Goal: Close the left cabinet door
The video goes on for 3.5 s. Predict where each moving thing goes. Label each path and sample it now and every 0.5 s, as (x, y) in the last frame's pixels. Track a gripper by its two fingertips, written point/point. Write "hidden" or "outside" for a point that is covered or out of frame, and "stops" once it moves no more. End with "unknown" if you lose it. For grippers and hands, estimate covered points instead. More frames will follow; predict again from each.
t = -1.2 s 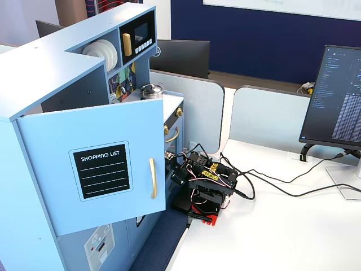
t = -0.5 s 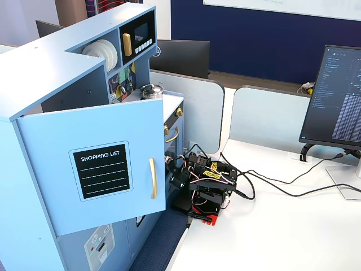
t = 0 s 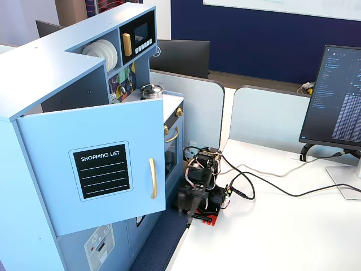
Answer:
light blue cabinet door with shopping list: (98, 165) (98, 165) (96, 163) (88, 154) (71, 146) stops
black robot gripper: (180, 215)/(188, 223) (182, 228)/(191, 232) (155, 232)/(163, 236) (123, 207)/(131, 213) (103, 174)/(105, 180) (125, 175)/(127, 179) (147, 177)/(149, 177) (165, 178)/(166, 176)

